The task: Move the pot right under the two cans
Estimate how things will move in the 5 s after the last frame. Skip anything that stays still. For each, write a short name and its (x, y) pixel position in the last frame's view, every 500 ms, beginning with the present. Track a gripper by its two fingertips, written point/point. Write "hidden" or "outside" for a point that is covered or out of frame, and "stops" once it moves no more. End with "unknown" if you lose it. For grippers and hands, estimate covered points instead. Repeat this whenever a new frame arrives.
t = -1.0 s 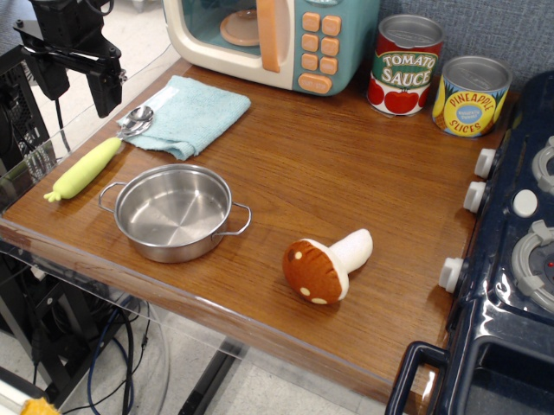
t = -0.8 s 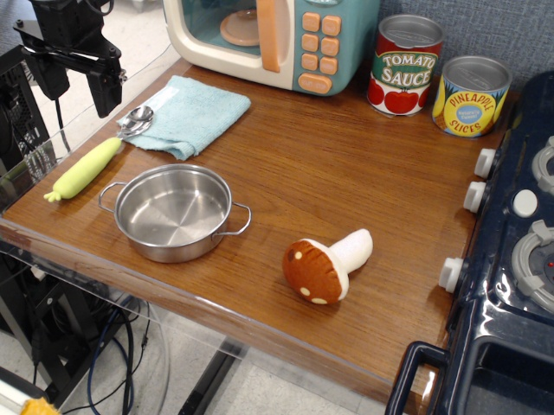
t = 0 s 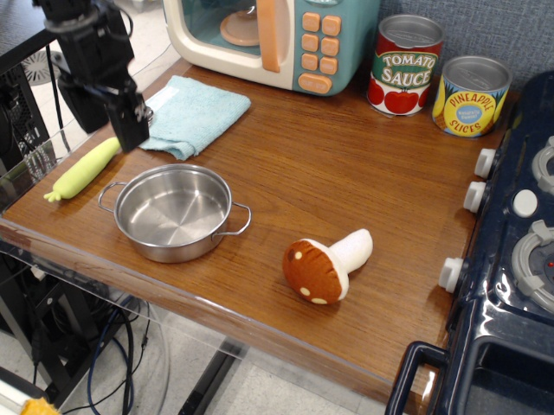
silver metal pot: (173, 214) (173, 214) (173, 214) (192, 204) (219, 170) (246, 136) (309, 131) (365, 145) (405, 167) stops
black robot gripper: (91, 131)/(131, 150) (124, 154)/(155, 179) (148, 170)/(174, 197) (162, 188)/(170, 195) (177, 166)/(186, 169) (193, 144)/(202, 143) (254, 136)/(266, 136) (305, 144)/(320, 148) (345, 165)/(359, 168) (342, 167)/(363, 170) (324, 153)/(367, 159)

